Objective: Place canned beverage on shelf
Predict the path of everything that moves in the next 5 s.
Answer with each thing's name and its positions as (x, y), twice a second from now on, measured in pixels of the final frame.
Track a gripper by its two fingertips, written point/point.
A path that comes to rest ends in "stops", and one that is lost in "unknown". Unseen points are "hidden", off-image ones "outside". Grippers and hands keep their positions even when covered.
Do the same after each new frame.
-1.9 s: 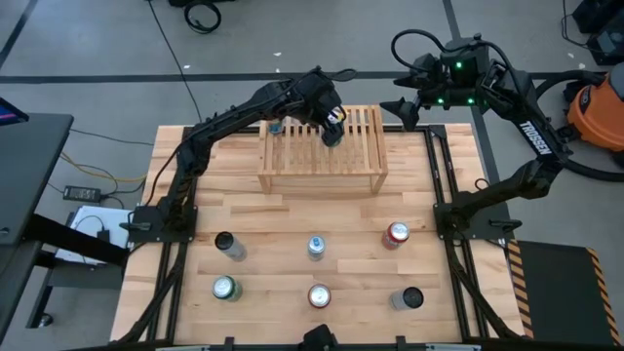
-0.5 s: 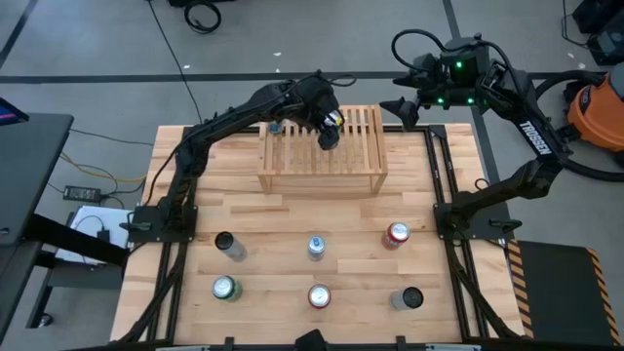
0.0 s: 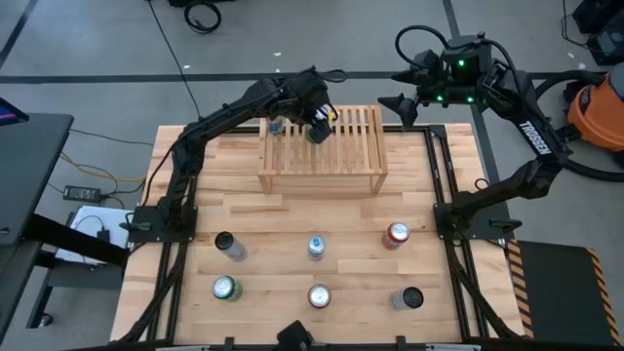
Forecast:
green soda can: (315, 125) (305, 115) stops
robot's left gripper: (312, 111)/(324, 126) (302, 102)/(316, 115) (302, 104)/(316, 117) (299, 103)/(313, 116) (299, 103)/(313, 116) (300, 103)/(314, 116) stops

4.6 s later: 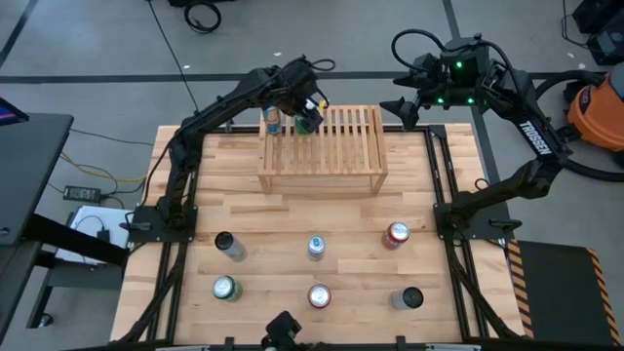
robot's left gripper: (301, 106)/(315, 120) (299, 104)/(316, 121) (300, 102)/(317, 119) (306, 98)/(322, 115) (315, 90)/(331, 109) (314, 104)/(328, 127) (304, 140)/(315, 168) (304, 151)/(315, 178) (303, 152)/(316, 177) (303, 152)/(316, 177) (288, 158)/(299, 185)
robot's right gripper: (379, 105)/(392, 84) (379, 105)/(392, 84) (379, 105)/(392, 84) (379, 105)/(392, 84) (379, 105)/(392, 83) (378, 104)/(391, 83) (376, 96)/(389, 75) (371, 93)/(380, 79) (381, 152)/(389, 133) (390, 189)/(405, 170) (394, 220)/(413, 201)

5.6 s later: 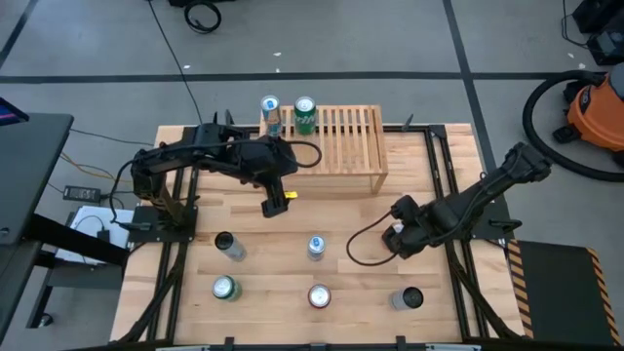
red soda can: (395, 236) (395, 236) (396, 235) (394, 227) (384, 193) (371, 150) (360, 130) (349, 125) (339, 121) stops
robot's left gripper: (286, 168)/(293, 198) (285, 169)/(292, 199) (285, 169)/(292, 199) (285, 169)/(292, 199) (284, 163)/(293, 191) (280, 146)/(292, 171) stops
robot's right gripper: (389, 234)/(410, 221) (388, 239)/(409, 226) (391, 239)/(407, 229) (391, 235)/(407, 224) (380, 198)/(395, 185) (371, 152)/(385, 138) (351, 127)/(363, 112) (339, 124)/(350, 109) (336, 123)/(345, 108) (333, 127)/(343, 109) (334, 128)/(344, 109)

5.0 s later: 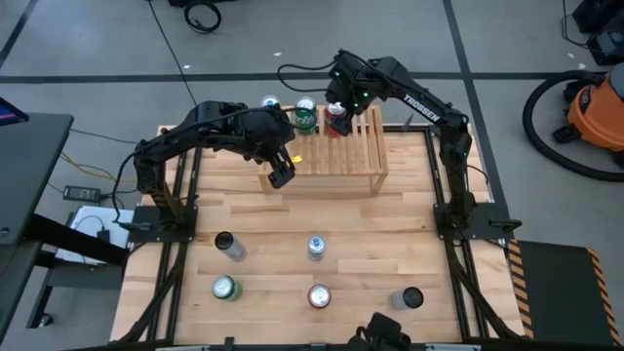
robot's left gripper: (280, 146)/(294, 170) (280, 145)/(294, 170) (275, 141)/(288, 167) (266, 131)/(279, 158) (245, 124)/(258, 152) (246, 132)/(256, 160) (246, 132)/(256, 160) (246, 132)/(256, 160) (247, 132)/(258, 160) stops
robot's right gripper: (334, 128)/(344, 109) (344, 116)/(356, 97) (371, 121)/(384, 98) (412, 126)/(429, 106) (411, 168)/(425, 152) (403, 210)/(410, 193) (395, 245)/(387, 221) (385, 273)/(373, 247) (410, 297)/(397, 272) (429, 294)/(419, 267) (425, 305)/(419, 277)

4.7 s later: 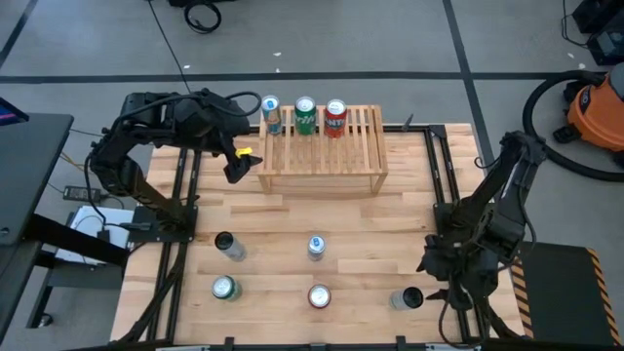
silver can with black lid: (407, 298) (407, 298) (407, 298) (407, 298) (407, 298) (401, 276) (382, 209) (376, 153) (370, 127) (371, 120) (371, 119)
robot's left gripper: (250, 134)/(262, 160) (250, 132)/(263, 158) (253, 131)/(266, 157) (256, 132)/(269, 159) (256, 133)/(269, 159) (258, 136)/(273, 160) (263, 132)/(279, 156) (259, 131)/(274, 156) (254, 131)/(267, 157) stops
robot's right gripper: (427, 300)/(418, 273) (422, 307)/(418, 280) (416, 315)/(412, 287) (407, 313)/(405, 286) (405, 308)/(405, 288) (398, 285)/(398, 266) (380, 221)/(382, 201) (374, 162)/(380, 144) (363, 132)/(370, 117) (366, 126)/(372, 112) (363, 123)/(370, 107)

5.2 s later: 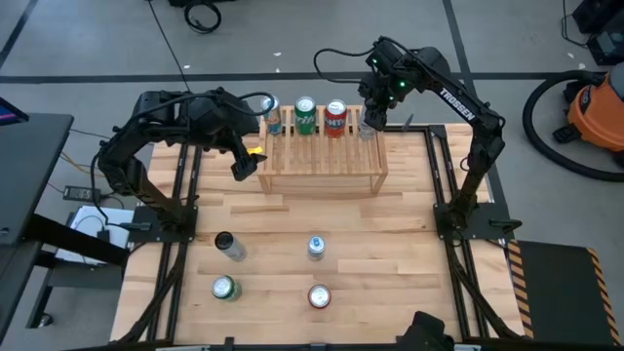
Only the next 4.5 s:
robot's left gripper: (255, 130)/(266, 157) (255, 129)/(266, 158) (255, 129)/(266, 158) (256, 129)/(266, 158) (254, 128)/(264, 157) (208, 136)/(221, 161) (204, 155)/(217, 175) (222, 163)/(233, 183) (231, 168)/(241, 187) (240, 165)/(248, 186)
robot's right gripper: (364, 122)/(370, 107) (365, 122)/(372, 104) (366, 117)/(374, 96) (375, 105)/(386, 82) (389, 131)/(396, 107) (418, 134)/(424, 108) (430, 143)/(436, 118) (416, 167)/(420, 145) (384, 195)/(383, 176) (362, 212)/(356, 190)

